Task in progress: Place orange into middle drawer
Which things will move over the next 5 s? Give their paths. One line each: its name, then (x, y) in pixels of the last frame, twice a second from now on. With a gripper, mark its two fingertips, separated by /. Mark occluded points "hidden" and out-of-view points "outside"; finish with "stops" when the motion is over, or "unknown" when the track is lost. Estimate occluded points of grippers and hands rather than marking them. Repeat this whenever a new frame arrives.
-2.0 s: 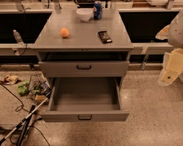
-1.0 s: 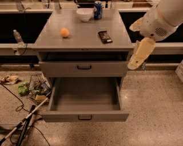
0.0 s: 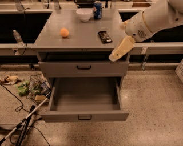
orange: (65, 33) (65, 33) (65, 33) (65, 33) (65, 33) (65, 33) (65, 33) (66, 32) (74, 28) (85, 24) (95, 24)
robot gripper with yellow fingers: (112, 59)/(120, 26) (93, 43)/(106, 19) (81, 37)/(94, 18) (74, 38)/(87, 19) (66, 39)/(79, 21) (60, 38)/(72, 22) (57, 37)/(69, 24) (60, 33)/(64, 28) (68, 29)/(72, 23) (78, 24)/(82, 19) (87, 23)/(92, 18)

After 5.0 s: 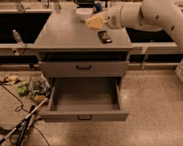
orange: (95, 24) (93, 45) (91, 64) (94, 75) (96, 80) (94, 84) (93, 87) (92, 93) (92, 99) (88, 105) (82, 106)
robot gripper with yellow fingers: (87, 23)/(92, 18) (85, 44)/(90, 39) (84, 62)/(89, 58) (87, 73)/(91, 69) (90, 78)/(93, 74) (89, 81)/(92, 78) (88, 84)/(91, 81) (87, 90)/(90, 87) (86, 95)/(90, 91) (84, 98)/(91, 93) (88, 95)/(94, 91)

